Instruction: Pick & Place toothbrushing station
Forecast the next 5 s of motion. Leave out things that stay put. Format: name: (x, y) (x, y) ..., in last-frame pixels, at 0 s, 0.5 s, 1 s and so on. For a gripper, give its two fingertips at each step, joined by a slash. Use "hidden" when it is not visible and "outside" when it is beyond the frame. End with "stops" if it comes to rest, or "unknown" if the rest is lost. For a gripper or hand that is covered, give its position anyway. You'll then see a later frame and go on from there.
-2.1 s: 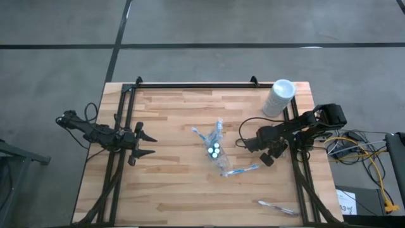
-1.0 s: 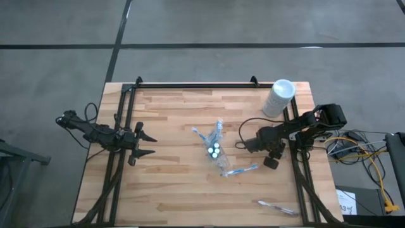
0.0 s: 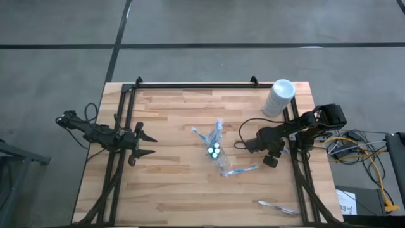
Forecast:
wrapped light blue toothbrush: (275, 143) (275, 143) (275, 143) (277, 144) hidden hidden (233, 146) (232, 147) stops
robot's right gripper: (280, 153)/(281, 150) (279, 154)/(281, 150) (280, 151)/(282, 145) (282, 154)/(284, 149) (283, 152)/(283, 151) (276, 152)/(276, 152) (244, 153)/(244, 153) (240, 153)/(240, 153) (238, 153)/(238, 153) (238, 153)/(238, 153) (237, 152)/(238, 149)

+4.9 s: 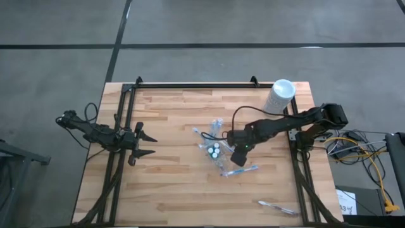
robot's right gripper: (237, 152)/(238, 150) (238, 137)/(241, 134) (242, 145)/(245, 140) (243, 150)/(248, 146) (245, 162)/(249, 155) (243, 165)/(246, 158) (241, 164)/(244, 158) (239, 165)/(242, 159) (240, 164)/(242, 161) (241, 161)/(241, 161) (243, 158)/(243, 158)

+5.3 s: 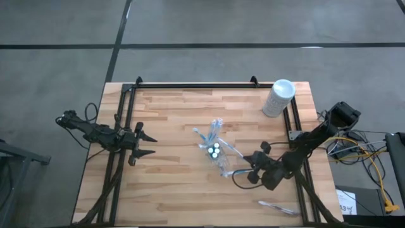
wrapped light blue toothbrush: (232, 148) (232, 146) (234, 145) (239, 144) (244, 142) (241, 139) (232, 138) (227, 134) (221, 133) (216, 134) (216, 135)
robot's right gripper: (243, 157)/(243, 157) (244, 154)/(244, 154) (245, 154)/(245, 154) (253, 151)/(253, 151) (258, 148)/(258, 148) (252, 142)/(252, 142) (243, 140)/(243, 140) (234, 136)/(234, 136) (229, 134)/(229, 134) (223, 135)/(223, 135) (221, 134)/(221, 134)

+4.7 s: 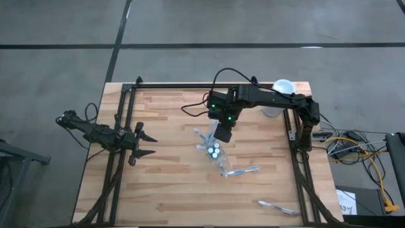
robot's right gripper: (221, 134)/(221, 134) (221, 134)/(221, 134) (218, 133)/(220, 129) (220, 121)/(222, 117) (236, 117)/(239, 110) (248, 127)/(252, 121) (257, 141)/(261, 136) (262, 155)/(266, 149) (261, 162)/(265, 157) (261, 165)/(265, 160) (260, 171)/(263, 166)

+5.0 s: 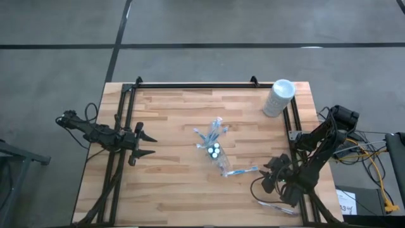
robot's right gripper: (260, 171)/(263, 166) (258, 170)/(262, 165) (259, 169)/(261, 165) (260, 167)/(260, 167) (259, 166)/(259, 166) (258, 167)/(260, 164) (256, 163)/(259, 160) (256, 164)/(258, 162) (256, 163)/(257, 163) (257, 163)/(257, 163) (264, 157)/(264, 157)

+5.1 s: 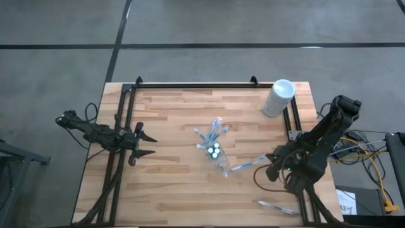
wrapped blue and white toothbrush: (248, 165) (265, 155) (260, 142) (248, 135) (236, 130) (222, 130) (215, 132) (212, 135) (211, 137) (210, 139) (209, 141)
robot's right gripper: (265, 155)/(265, 155) (272, 143)/(272, 143) (265, 133)/(265, 133) (256, 124)/(256, 124) (243, 119)/(243, 119) (228, 117)/(228, 117) (219, 120)/(219, 120) (213, 124)/(213, 124) (213, 127)/(213, 127) (212, 128)/(212, 128) (210, 133)/(210, 133)

